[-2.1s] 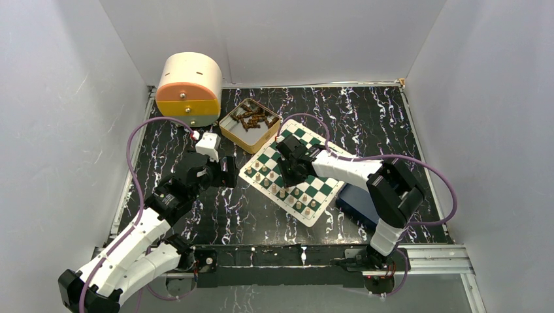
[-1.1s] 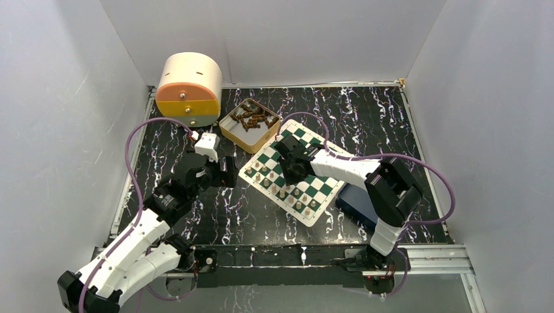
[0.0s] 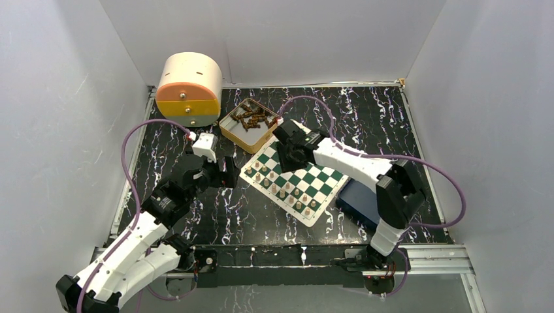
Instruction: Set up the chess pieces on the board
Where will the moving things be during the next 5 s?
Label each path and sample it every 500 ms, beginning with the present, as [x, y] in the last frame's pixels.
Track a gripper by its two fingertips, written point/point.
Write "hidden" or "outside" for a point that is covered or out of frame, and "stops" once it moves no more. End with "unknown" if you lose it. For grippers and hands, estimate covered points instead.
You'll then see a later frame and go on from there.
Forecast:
robot's left gripper: [214, 164]/[240, 168] [229, 176]/[251, 181] [233, 178]/[254, 185] [232, 177]/[253, 184] [232, 177]/[252, 183] [231, 176]/[252, 183] [231, 176]/[252, 183] [231, 176]/[251, 183] [242, 176]/[256, 184] [260, 178]/[266, 192] [271, 173]/[271, 193]
robot's right gripper: [285, 170]/[293, 168] [340, 155]/[347, 156] [370, 170]/[375, 173] [372, 173]/[377, 176] [371, 174]/[376, 177] [371, 176]/[374, 178] [370, 177]/[373, 178] [373, 176]/[375, 178] [368, 172]/[370, 173] [349, 170]/[351, 171] [303, 184]/[304, 184]

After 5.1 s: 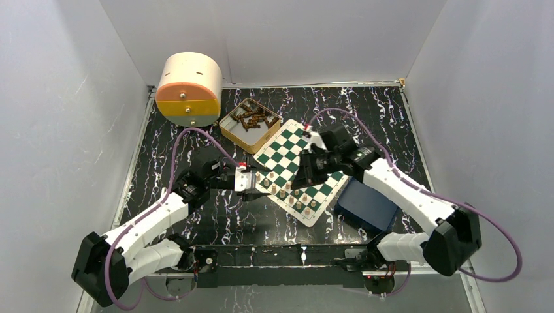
robot's left gripper: [273, 172]/[272, 194] [273, 179]/[271, 196] [272, 184]/[270, 193] [273, 180]/[274, 185] [275, 168]/[277, 171] [274, 171]/[276, 174] [264, 164]/[275, 183] [246, 167]/[262, 186] [228, 170]/[249, 183] stops
robot's right gripper: [291, 187]/[293, 187] [273, 188]/[274, 188] [270, 188]/[271, 187] [271, 182]/[272, 182] [273, 165]/[276, 165] [273, 167]/[275, 167] [282, 169]/[284, 169] [286, 170]/[288, 170] [283, 173]/[284, 173] [283, 178]/[284, 178] [282, 179]/[284, 179]

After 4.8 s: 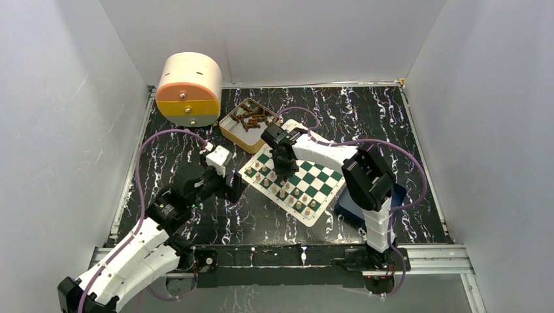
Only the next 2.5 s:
robot's left gripper: [226, 170]/[247, 183] [226, 170]/[247, 183] [226, 170]/[247, 183] [226, 171]/[247, 184] [230, 161]/[252, 168] [227, 158]/[250, 159]
robot's right gripper: [282, 180]/[284, 179] [280, 178]/[282, 178] [279, 179]/[284, 179] [274, 175]/[287, 173] [274, 159]/[299, 158] [291, 161]/[314, 161]

